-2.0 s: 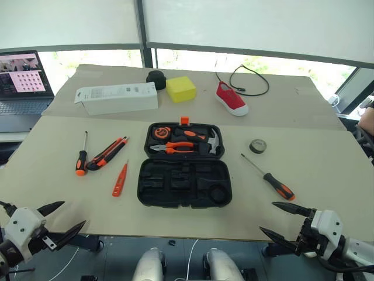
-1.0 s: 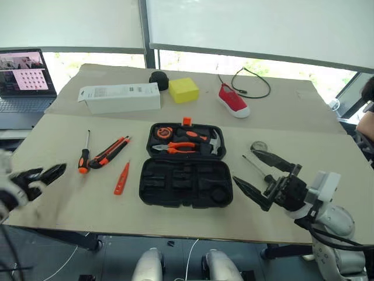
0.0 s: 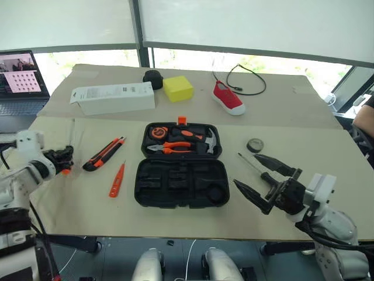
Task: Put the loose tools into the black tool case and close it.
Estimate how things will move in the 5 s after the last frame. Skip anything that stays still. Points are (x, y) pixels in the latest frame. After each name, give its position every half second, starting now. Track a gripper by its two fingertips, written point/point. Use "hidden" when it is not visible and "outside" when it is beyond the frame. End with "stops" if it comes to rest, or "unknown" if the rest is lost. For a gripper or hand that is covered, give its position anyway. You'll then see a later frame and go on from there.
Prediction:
black and orange screwdriver: (68, 151) (147, 154) (170, 167) (174, 166) stops
black and orange screwdriver: (273, 181) (273, 181) (273, 181) (273, 181) (273, 181) (273, 181) (273, 181) (273, 181) (273, 181) (248, 176) (216, 169)
left gripper: (70, 148)/(73, 149) (149, 155)/(150, 157) (167, 166)/(167, 170) (175, 162)/(175, 166) (179, 161)/(179, 163) (168, 157)/(170, 164) (145, 143)/(152, 162) (100, 183)/(108, 210) (138, 179)/(144, 211) (132, 179)/(140, 209) (123, 180)/(134, 208)
right gripper: (253, 155)/(233, 180) (259, 161)/(244, 189) (256, 162)/(244, 188) (252, 165)/(239, 191) (251, 167)/(239, 192) (261, 169)/(247, 192) (284, 174)/(266, 197) (318, 218)/(297, 235) (288, 178)/(271, 193) (258, 173)/(248, 186) (227, 166)/(224, 176)

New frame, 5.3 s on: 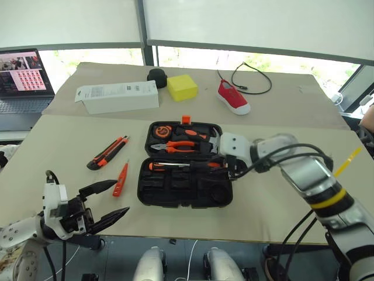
black and orange screwdriver: (197, 165) (198, 169) (196, 174) (195, 176) stops
orange voltage tester pen: (121, 180) (121, 180) (121, 180) (121, 180) (121, 180) (121, 180) (121, 180) (119, 179) (118, 163) (147, 170) (165, 180)
left gripper: (117, 181)/(130, 207) (119, 182)/(132, 209) (121, 181)/(134, 207) (122, 181)/(135, 206) (123, 180)/(136, 205) (52, 196)/(76, 207) (63, 181)/(87, 190) (101, 180)/(113, 181) (116, 163)/(122, 165) (143, 168)/(145, 174) (161, 179)/(160, 184)
right gripper: (208, 161)/(209, 171) (208, 164)/(209, 174) (204, 169)/(205, 177) (196, 170)/(196, 176) (187, 172)/(188, 174) (230, 162)/(224, 185) (246, 152)/(237, 183) (243, 150)/(235, 182) (244, 156)/(236, 187) (251, 168)/(243, 197) (254, 172)/(244, 202)

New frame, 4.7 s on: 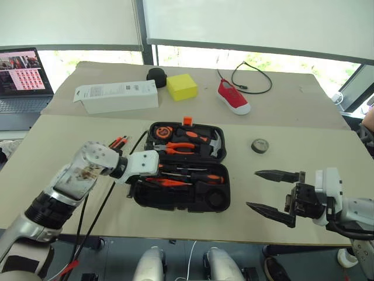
orange and black utility knife: (108, 154) (108, 154) (108, 154) (108, 154) (108, 154) (108, 154) (108, 154) (108, 154) (115, 151) (137, 167) (172, 195)
left gripper: (162, 180)/(161, 186) (161, 177)/(160, 183) (165, 176)/(164, 183) (168, 173)/(168, 176) (170, 175)/(170, 177) (165, 175)/(165, 178) (60, 182)/(85, 188) (76, 142)/(97, 148) (101, 143)/(113, 152) (136, 160)/(137, 174) (169, 188)/(168, 201)
right gripper: (254, 173)/(246, 203) (253, 172)/(243, 201) (250, 171)/(240, 200) (247, 171)/(237, 200) (246, 173)/(236, 201) (247, 174)/(236, 201) (257, 166)/(242, 191) (242, 155)/(227, 180) (247, 162)/(233, 187) (254, 179)/(244, 207) (252, 185)/(245, 214)

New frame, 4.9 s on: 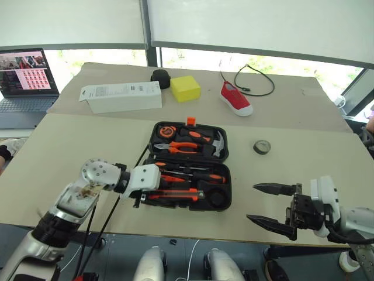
roll of black tape: (259, 146) (259, 146) (259, 146) (259, 146) (259, 146) (259, 146) (259, 146) (259, 146) (260, 146) (265, 145) (217, 167)
left gripper: (169, 188)/(169, 201) (165, 187)/(164, 200) (171, 188)/(169, 201) (173, 188)/(172, 195) (176, 189)/(176, 191) (181, 190)/(181, 193) (148, 158)/(155, 175) (139, 149)/(146, 172) (144, 150)/(151, 173) (146, 153)/(153, 177) (147, 176)/(148, 207)
right gripper: (252, 186)/(246, 215) (250, 179)/(243, 209) (246, 177)/(238, 205) (246, 176)/(237, 203) (247, 177)/(237, 202) (249, 180)/(238, 204) (298, 185)/(278, 202) (291, 151)/(273, 168) (264, 144)/(255, 156) (261, 144)/(259, 149) (217, 167)/(216, 177)

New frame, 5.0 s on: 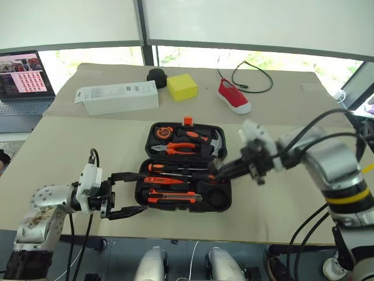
black tool case: (185, 168) (185, 168) (185, 168) (185, 168) (188, 172) (192, 178) (192, 179) (192, 178) (190, 174) (186, 178) (185, 194)
black and orange screwdriver: (173, 167) (173, 167) (173, 167) (173, 167) (175, 172) (179, 178) (180, 179) (179, 179) (177, 176) (173, 178) hidden
black and orange screwdriver: (198, 177) (198, 177) (198, 177) (198, 177) (201, 181) (205, 187) (206, 188) (205, 188) (203, 183) (199, 187) hidden
orange voltage tester pen: (164, 181) (164, 181) (164, 181) (164, 181) (167, 185) (170, 192) (171, 193) (170, 193) (170, 190) (164, 190) hidden
orange and black utility knife: (172, 198) (172, 198) (172, 198) (172, 198) (175, 202) (180, 209) (180, 211) (180, 210) (180, 206) (172, 207) hidden
roll of black tape: (217, 167) (222, 196) (220, 198) (219, 199) (222, 203) (227, 210) (228, 211) (228, 210) (228, 203) (221, 207) hidden
left gripper: (147, 176)/(148, 207) (150, 186)/(150, 218) (134, 170)/(142, 191) (142, 157)/(145, 162) (145, 161)/(147, 163) (143, 167)/(146, 170) (143, 160)/(147, 164) (157, 156)/(158, 159) (155, 154)/(155, 156) (141, 156)/(143, 161) (118, 172)/(127, 184)
right gripper: (217, 167)/(216, 177) (221, 199)/(218, 208) (224, 186)/(225, 199) (227, 164)/(228, 168) (232, 163)/(231, 165) (242, 162)/(238, 167) (240, 156)/(236, 161) (228, 156)/(227, 160) (221, 151)/(221, 154) (231, 162)/(230, 166) (239, 185)/(235, 198)

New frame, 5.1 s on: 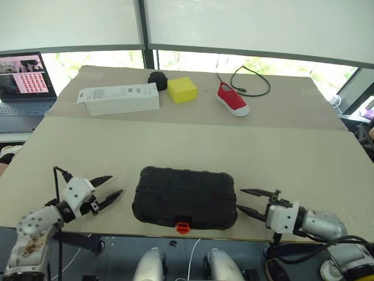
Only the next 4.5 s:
black tool case: (185, 198) (185, 198) (190, 189) (190, 178) (190, 176) (193, 176) (193, 176) (191, 176) (186, 176) (183, 176)
left gripper: (113, 176)/(123, 190) (143, 159)/(144, 161) (147, 168)/(146, 172) (151, 170)/(149, 174) (171, 154)/(171, 156) (195, 161)/(195, 163) (196, 164)/(196, 166) stops
right gripper: (240, 190)/(236, 205) (236, 233)/(236, 235) (223, 210)/(222, 212) (225, 183)/(225, 185) (220, 203)/(220, 204) (214, 199)/(214, 201) (217, 194)/(216, 197) (216, 192)/(215, 194) (213, 189)/(212, 191) (210, 185)/(209, 187)

